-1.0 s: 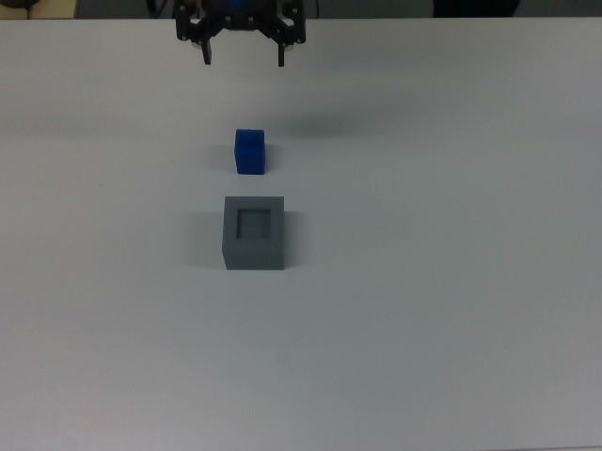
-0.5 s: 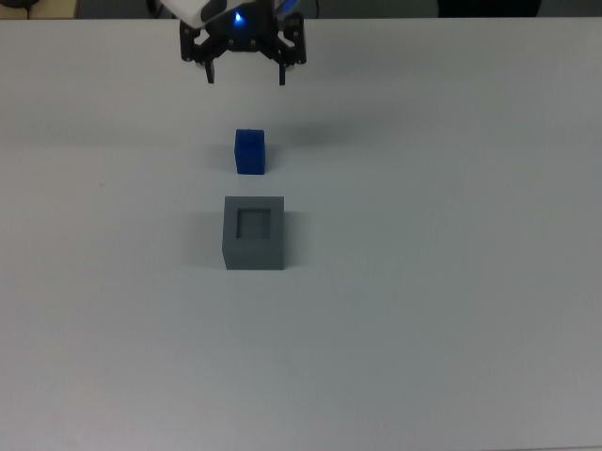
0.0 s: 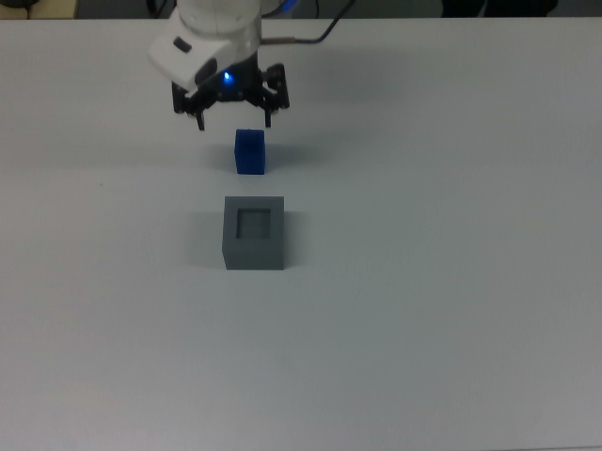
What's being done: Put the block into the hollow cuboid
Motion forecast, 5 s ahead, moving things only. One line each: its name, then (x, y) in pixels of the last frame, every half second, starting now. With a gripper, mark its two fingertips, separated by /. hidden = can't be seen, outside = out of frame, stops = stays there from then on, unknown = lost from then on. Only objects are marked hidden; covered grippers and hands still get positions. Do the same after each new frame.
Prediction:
blue block: (250, 151) (250, 151) (250, 151) (251, 152) (249, 152) (237, 139) (245, 192) (254, 210) (252, 213) stops
gripper: (207, 128)/(267, 125) (219, 136)/(272, 137) (227, 134)/(276, 136) (238, 142)/(275, 144) (237, 145)/(267, 146) (219, 123)/(253, 124) (231, 186)/(265, 186) (239, 202)/(272, 202) (237, 206)/(270, 205) stops

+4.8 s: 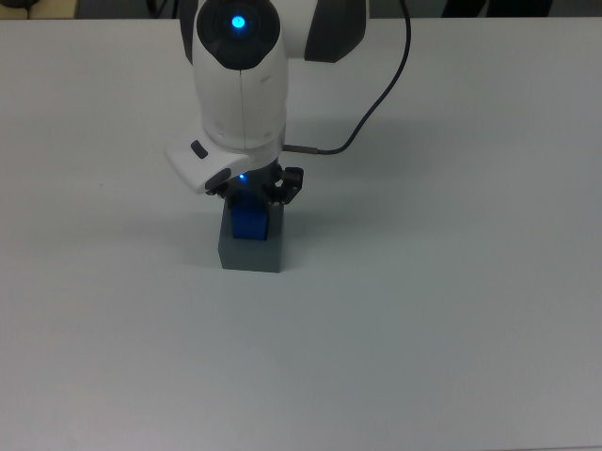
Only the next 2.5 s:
gripper: (235, 204)/(268, 208) (235, 203)/(267, 207) (234, 200)/(267, 204) (219, 191)/(281, 199) (213, 116)/(281, 123) (209, 41)/(279, 48)

